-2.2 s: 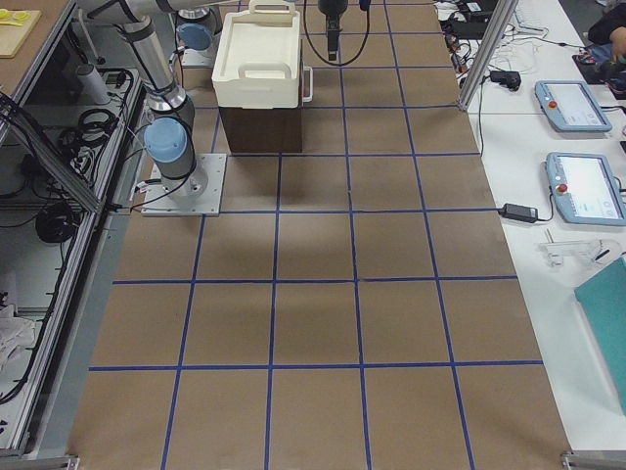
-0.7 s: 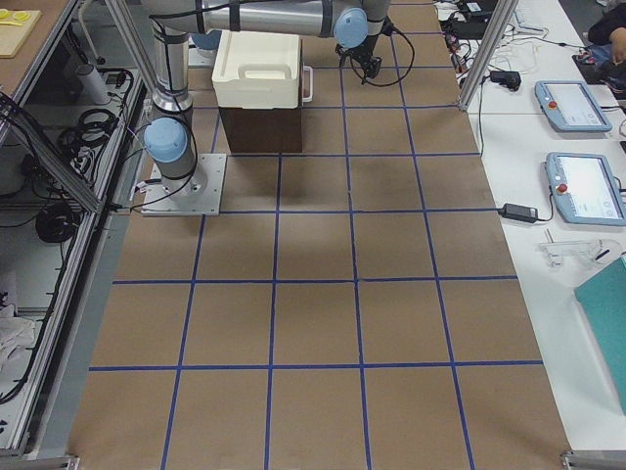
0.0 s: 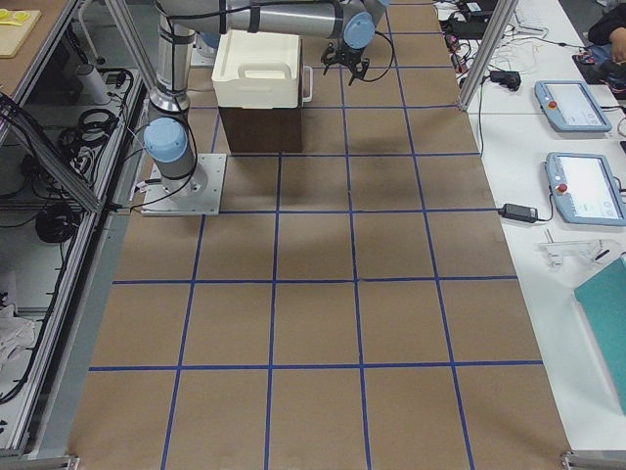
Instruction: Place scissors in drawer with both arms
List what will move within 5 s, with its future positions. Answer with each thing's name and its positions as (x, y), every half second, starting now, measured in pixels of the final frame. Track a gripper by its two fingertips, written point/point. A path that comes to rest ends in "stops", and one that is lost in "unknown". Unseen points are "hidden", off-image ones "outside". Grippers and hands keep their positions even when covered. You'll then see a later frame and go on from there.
wooden drawer with white handle: (280, 87) (280, 87) (280, 87) (280, 87) (281, 87) (283, 88) (285, 88) (290, 88) (300, 89) (310, 89) (317, 90)
left gripper: (324, 74)/(350, 85) (317, 78)/(342, 88) (314, 81)/(338, 91) (311, 84)/(335, 93) (311, 86)/(333, 95) (313, 87)/(333, 97) (315, 89)/(334, 98) (319, 91)/(338, 99) (329, 92)/(349, 98) (339, 93)/(359, 98) (346, 94)/(368, 99)

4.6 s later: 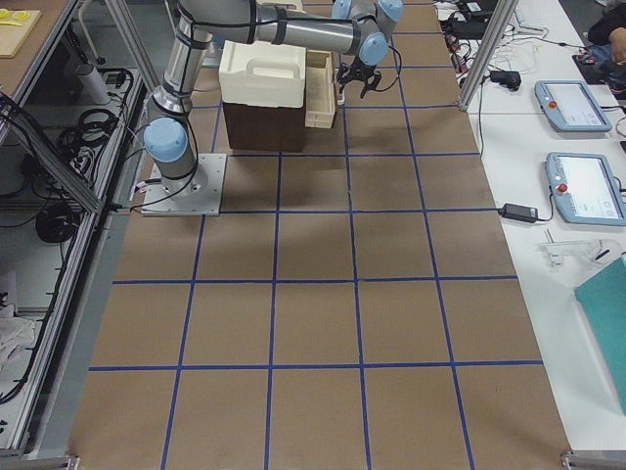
wooden drawer with white handle: (311, 89) (318, 90) (324, 91) (328, 91) stops
left gripper: (340, 93)/(361, 98) (347, 94)/(369, 99) (355, 95)/(377, 99) (360, 93)/(384, 98) (363, 90)/(389, 95) (359, 76)/(388, 80) (346, 55)/(375, 62) (326, 54)/(343, 65) (324, 58)/(335, 68) (323, 61)/(326, 70) (320, 61)/(321, 70)

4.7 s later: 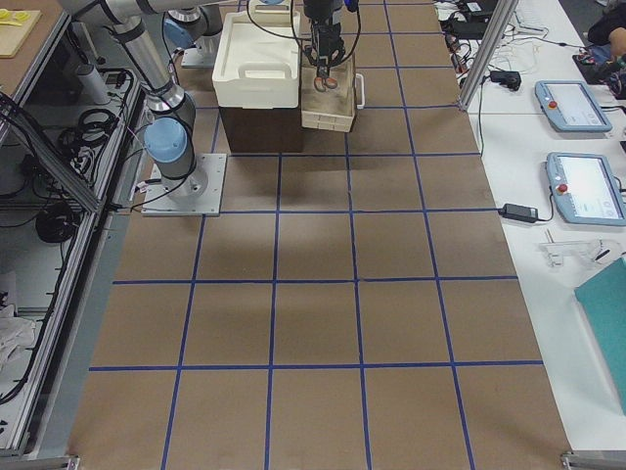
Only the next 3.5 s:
orange-handled scissors: (325, 77) (324, 83) (322, 89) stops
right gripper: (321, 70)/(326, 70) (318, 68)/(332, 68) (315, 65)/(337, 66) outside outside outside outside outside

